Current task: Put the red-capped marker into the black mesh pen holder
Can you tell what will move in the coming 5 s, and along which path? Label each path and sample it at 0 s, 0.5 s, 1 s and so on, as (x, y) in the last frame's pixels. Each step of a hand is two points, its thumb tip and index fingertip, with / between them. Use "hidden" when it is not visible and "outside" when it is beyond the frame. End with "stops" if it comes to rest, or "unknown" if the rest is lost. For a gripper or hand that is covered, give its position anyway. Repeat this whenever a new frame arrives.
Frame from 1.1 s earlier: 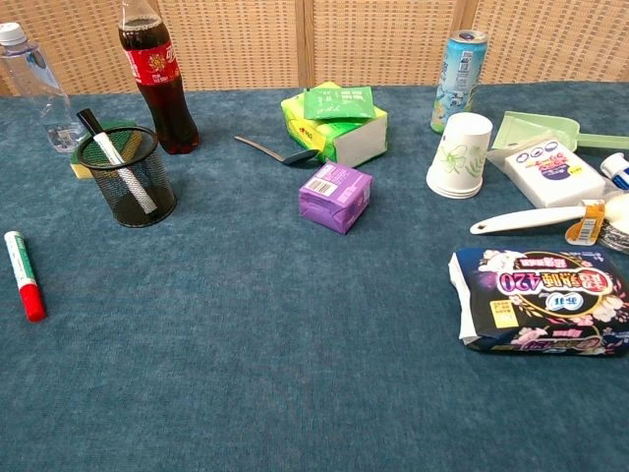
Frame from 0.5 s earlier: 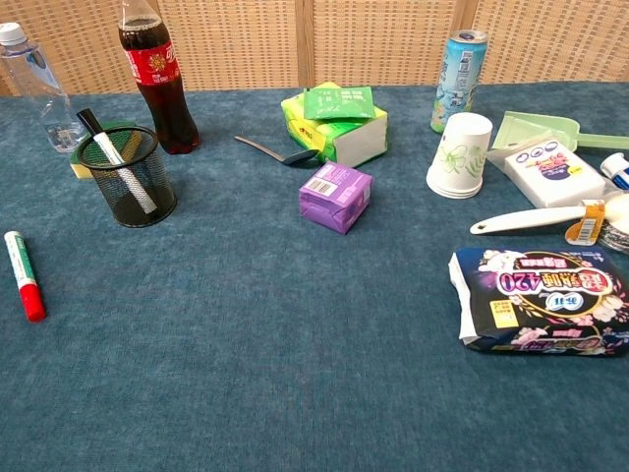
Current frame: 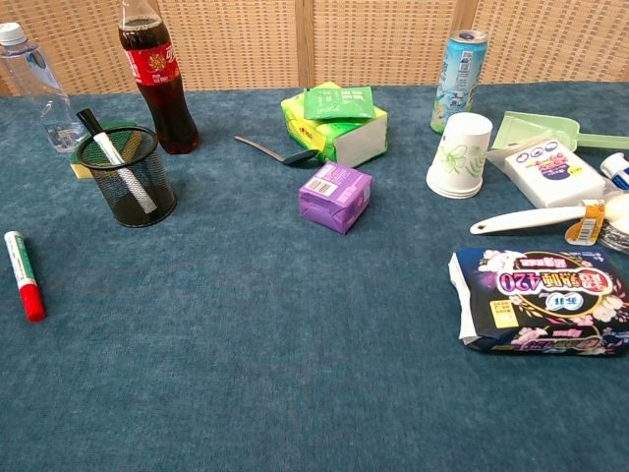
red-capped marker: (25, 276) (25, 276) (25, 276) (25, 276) (15, 279) (22, 246) (36, 203) (15, 71) (50, 67) (52, 102) (124, 161)
five-fingered robot hand: outside (0, 292)/(32, 243) (2, 308)/(55, 263) (8, 315)/(58, 277) (17, 312)/(42, 290) (10, 260)/(25, 241) (0, 198)/(10, 178) outside outside (0, 73)/(4, 51) (27, 76)/(63, 14)

